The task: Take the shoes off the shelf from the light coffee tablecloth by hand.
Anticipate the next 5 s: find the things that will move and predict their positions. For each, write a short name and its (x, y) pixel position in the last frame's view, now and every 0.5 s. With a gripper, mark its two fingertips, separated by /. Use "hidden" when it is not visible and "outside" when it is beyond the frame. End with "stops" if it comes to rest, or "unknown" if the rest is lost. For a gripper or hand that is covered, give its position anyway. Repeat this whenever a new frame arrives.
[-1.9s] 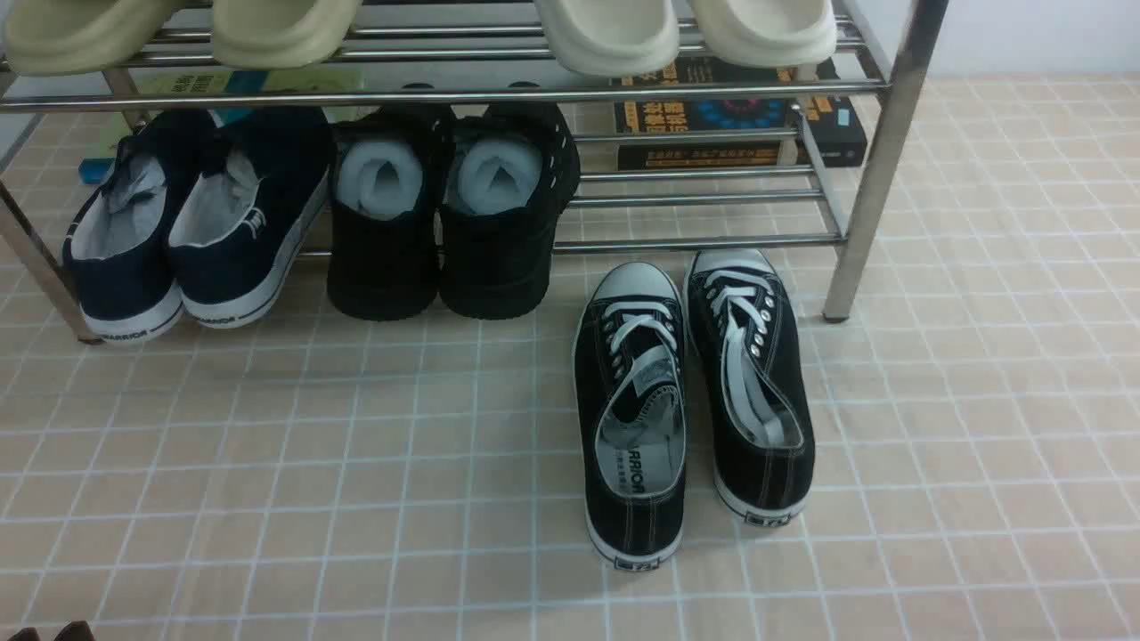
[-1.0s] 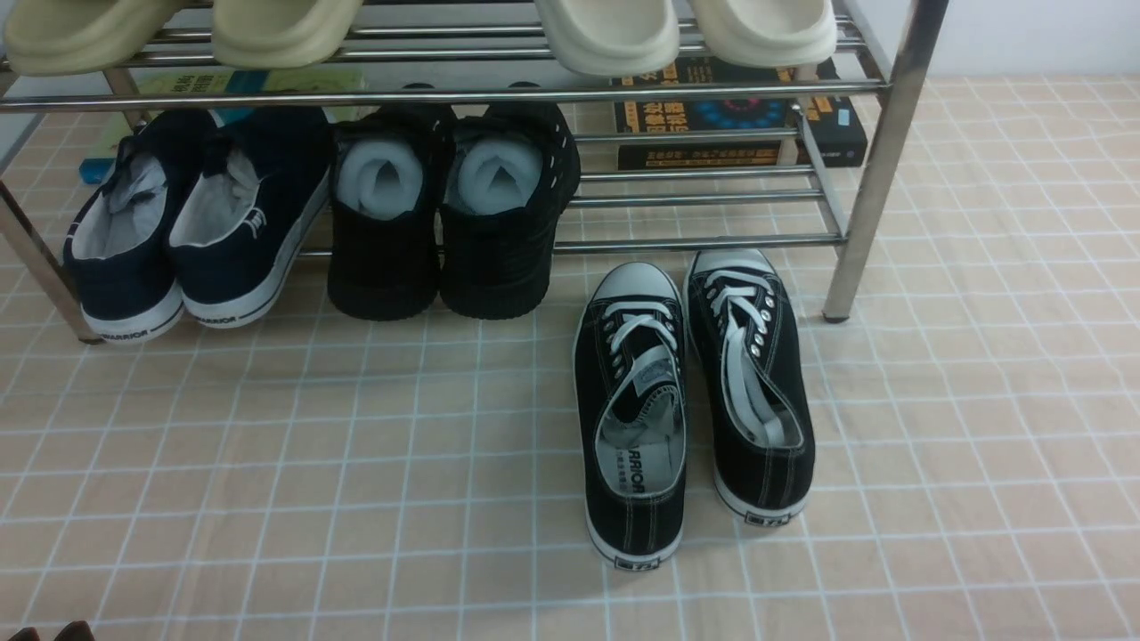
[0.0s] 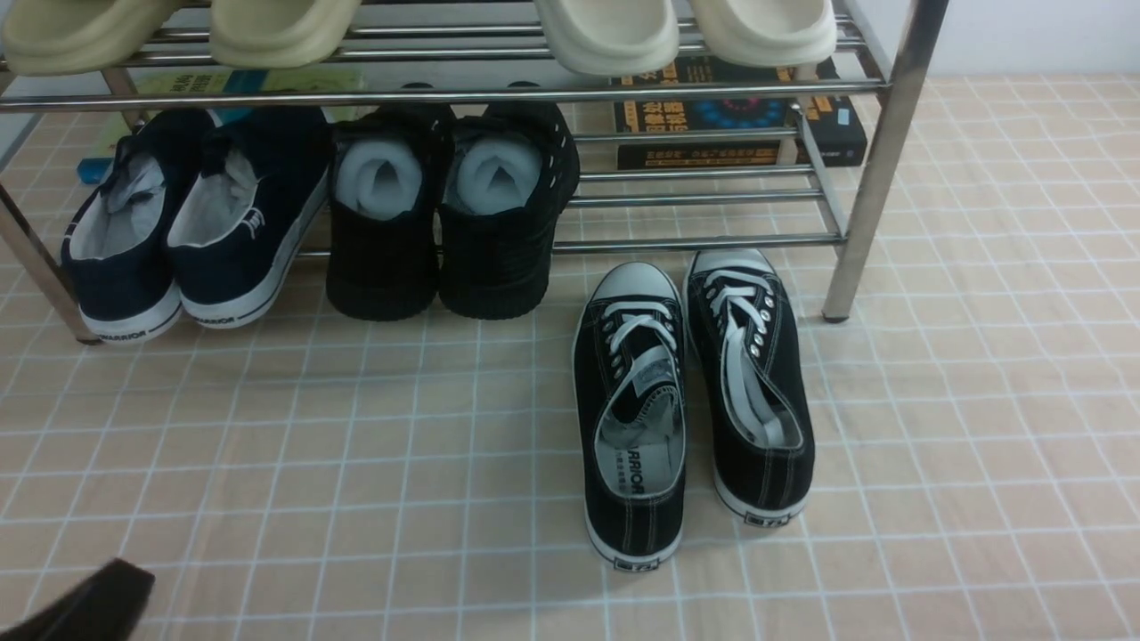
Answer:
navy slip-on shoe: (135, 228) (135, 228) (135, 228) (135, 228) (135, 228) (135, 228) (86, 252) (23, 260) (56, 427) (74, 496) (78, 491)
robot's left gripper: (134, 605)/(138, 587) (85, 581)/(85, 581) outside outside (18, 240)/(68, 209) (72, 274)/(94, 259) outside outside outside outside outside

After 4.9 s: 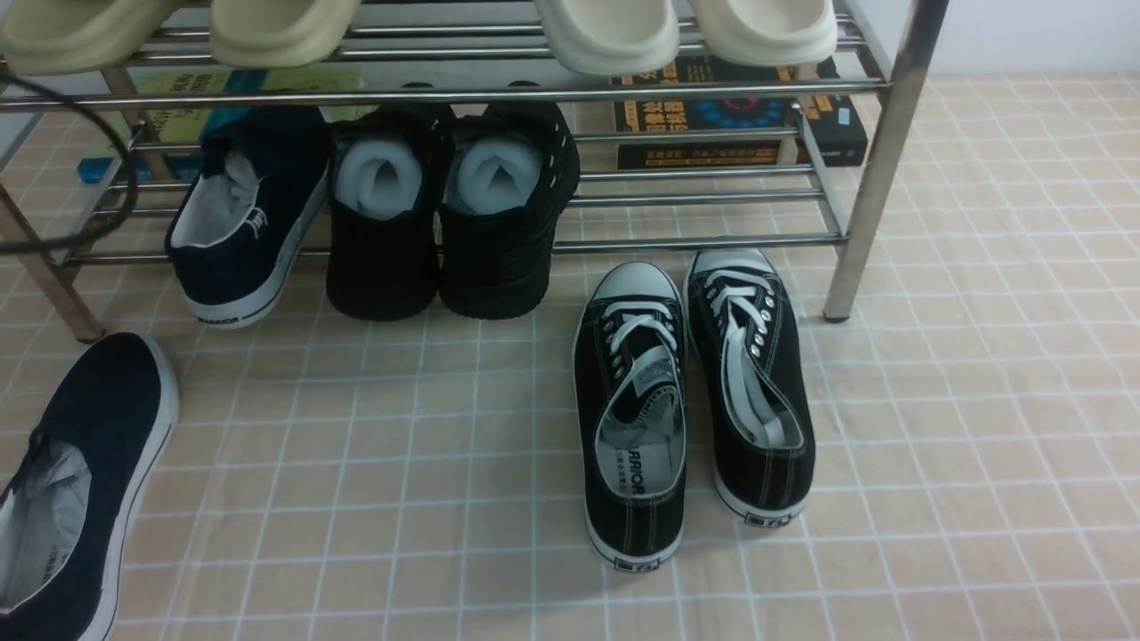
navy slip-on shoe with white logo: (248, 212) (248, 212) (235, 211) (213, 209) (191, 340) (185, 426) (208, 463) (221, 488) stops
robot's left gripper: outside (104, 236)/(130, 224) (169, 267)/(216, 247) (179, 288)/(183, 286) (60, 384)/(66, 381) (113, 526)/(118, 524) (123, 536)/(149, 522) (63, 491)/(81, 485) (8, 582)/(8, 582) outside outside

